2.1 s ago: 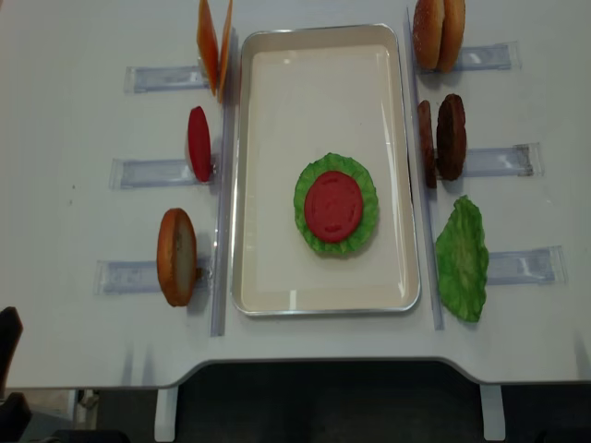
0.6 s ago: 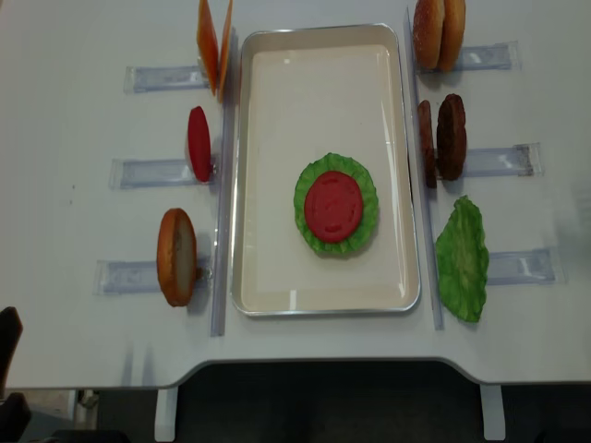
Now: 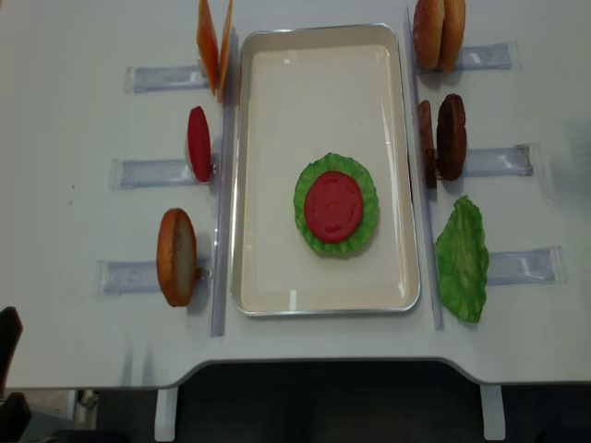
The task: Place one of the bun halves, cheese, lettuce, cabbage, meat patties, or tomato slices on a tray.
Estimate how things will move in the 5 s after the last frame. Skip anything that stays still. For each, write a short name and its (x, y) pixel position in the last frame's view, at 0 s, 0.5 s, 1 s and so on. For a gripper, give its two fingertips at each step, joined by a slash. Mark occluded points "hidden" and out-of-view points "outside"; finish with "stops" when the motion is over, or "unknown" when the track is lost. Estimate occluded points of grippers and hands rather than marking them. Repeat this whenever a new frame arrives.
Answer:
right gripper: outside outside (535, 43)/(589, 40) (450, 100)/(511, 96) (432, 120)/(490, 117) (403, 105)/(460, 106) (390, 113)/(448, 111) (395, 110)/(450, 105) (392, 110)/(446, 107) (389, 136)/(442, 131) (393, 149)/(441, 143)

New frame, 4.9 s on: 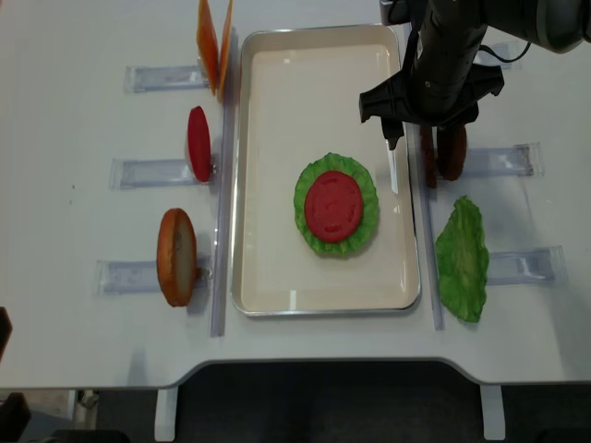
brown meat patty: (428, 144) (428, 144) (434, 145) (435, 139) (430, 130) (390, 149) (332, 161) (320, 181) (318, 187) (322, 185) (326, 186)
right gripper: (392, 150)/(441, 143) (400, 147)/(440, 142) (422, 143)/(440, 140) (429, 133)/(439, 131) (427, 120)/(437, 119) (387, 139)/(397, 139) (333, 154)/(343, 156) (322, 175)/(330, 178) (321, 181)/(328, 184) (326, 178)/(333, 182) (330, 178)/(336, 182)

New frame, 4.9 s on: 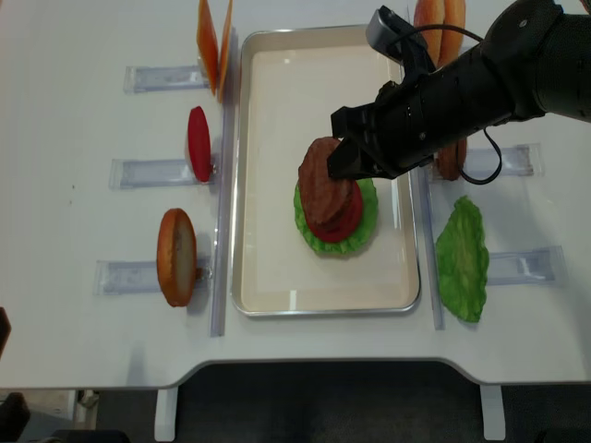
brown meat patty: (326, 184) (326, 192) (326, 198) (326, 199) (329, 201) (332, 205) stops
right gripper: (330, 176)/(336, 180) (330, 186)/(336, 189) (330, 192)/(336, 195) (330, 193)/(336, 197) (330, 189)/(350, 196) (334, 186)/(366, 195) (361, 153)/(398, 156) (415, 119)/(459, 112) (497, 84)/(541, 80) (558, 82)/(589, 79) outside

